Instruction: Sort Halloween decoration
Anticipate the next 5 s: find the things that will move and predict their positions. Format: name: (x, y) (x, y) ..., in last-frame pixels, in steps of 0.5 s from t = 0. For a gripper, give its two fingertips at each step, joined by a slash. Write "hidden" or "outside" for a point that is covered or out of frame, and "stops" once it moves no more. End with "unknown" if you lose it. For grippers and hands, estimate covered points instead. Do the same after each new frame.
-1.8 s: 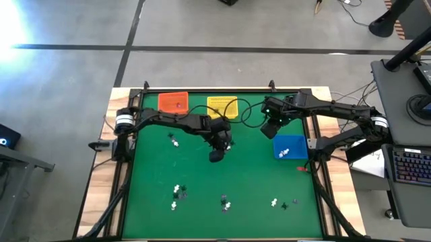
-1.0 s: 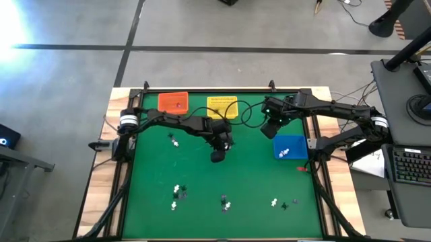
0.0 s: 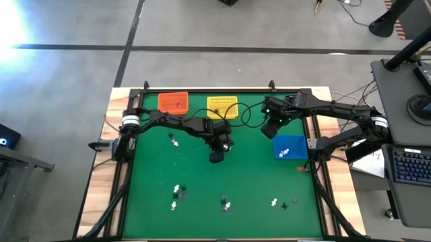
purple toy bat: (226, 151) (226, 151) (226, 151) (226, 151) (226, 151) (226, 151) (226, 151) (226, 149) (225, 144) (222, 136) (214, 122)
robot's left gripper: (223, 151)/(223, 151) (224, 152)/(224, 152) (224, 153)/(224, 155) (225, 152)/(226, 156) (226, 151)/(227, 154) (225, 151)/(226, 153) (225, 152)/(225, 152) (226, 149)/(226, 149) (223, 145)/(223, 145) (220, 136)/(220, 136) (213, 122)/(213, 122)

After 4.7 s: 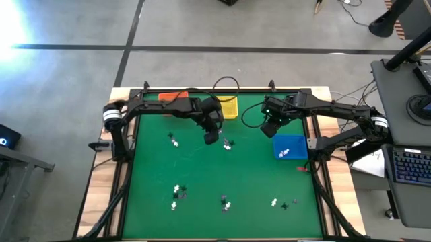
purple toy bat: (220, 132) (209, 116) (190, 106) hidden hidden hidden hidden hidden hidden hidden hidden
robot's left gripper: (218, 131)/(218, 131) (207, 116)/(207, 116) (188, 106)/(188, 106) (177, 106)/(177, 106) (176, 106)/(177, 106) (179, 104)/(180, 105) (183, 106)/(184, 108) stops
robot's right gripper: (272, 123)/(274, 121) (272, 123)/(274, 121) (272, 123)/(275, 121) (272, 123)/(275, 121) (272, 123)/(274, 121) (270, 125)/(273, 124) (251, 129)/(253, 127) (250, 124)/(253, 123) (260, 115)/(263, 114) (264, 115)/(267, 114) (263, 117)/(267, 115)

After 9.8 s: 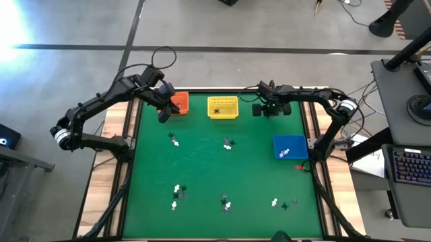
black toy spider: (269, 116) hidden hidden hidden hidden (226, 113) stops
robot's left gripper: (179, 111)/(180, 113) (179, 112)/(179, 113) (179, 112)/(179, 113) (179, 111)/(179, 113) (179, 111)/(179, 113) (175, 116)/(176, 118) (171, 138)/(172, 142) (173, 155)/(175, 158) (177, 170)/(180, 173) (177, 185)/(181, 189) (176, 186)/(180, 190)
robot's right gripper: (266, 114)/(266, 114) (250, 105)/(250, 105) (235, 100)/(235, 100) (228, 108)/(228, 108) (225, 107)/(228, 107) (220, 101)/(223, 100) (218, 105)/(222, 103) (223, 107)/(226, 105) (235, 107)/(238, 104) (240, 103)/(242, 99) (244, 105)/(246, 101)

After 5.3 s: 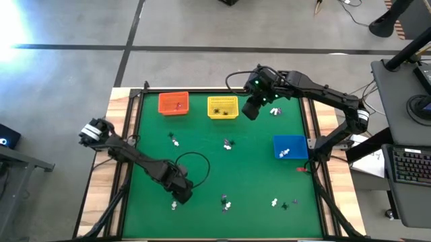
white toy ghost: hidden hidden hidden hidden hidden hidden (188, 129) (196, 125) (200, 125) (202, 139) (201, 140)
robot's left gripper: (174, 189)/(178, 193) (174, 188)/(178, 192) (176, 190)/(177, 191) (179, 187)/(179, 187) (183, 167)/(183, 167) (183, 146)/(183, 146) (188, 129)/(188, 129) (195, 125)/(195, 126) (198, 124)/(198, 124) (199, 124)/(199, 124) (194, 122)/(194, 122)
robot's right gripper: (245, 105)/(248, 102) (245, 105)/(248, 102) (245, 105)/(247, 102) (245, 105)/(248, 101) (246, 111)/(248, 107) (240, 113)/(241, 110) (221, 118)/(223, 114) (205, 122)/(209, 118) (200, 128)/(203, 125) (199, 126)/(202, 125) (205, 130)/(207, 128)

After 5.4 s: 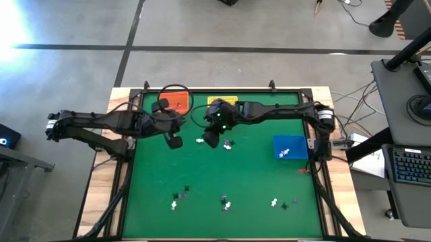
robot's left gripper: (185, 118)/(186, 120) (179, 120)/(179, 122) (178, 120)/(178, 122) (178, 120)/(179, 122) (178, 120)/(179, 122) (178, 120)/(179, 122) (176, 120)/(177, 122) (169, 117)/(170, 119) stops
robot's right gripper: (202, 137)/(204, 132) (199, 138)/(200, 134) (199, 140)/(200, 136) (200, 142)/(201, 138) (202, 140)/(202, 140) (200, 138)/(200, 138) (211, 135)/(211, 135) (231, 136)/(231, 136) (259, 140)/(259, 139) (276, 147)/(276, 147) (284, 149)/(284, 149)

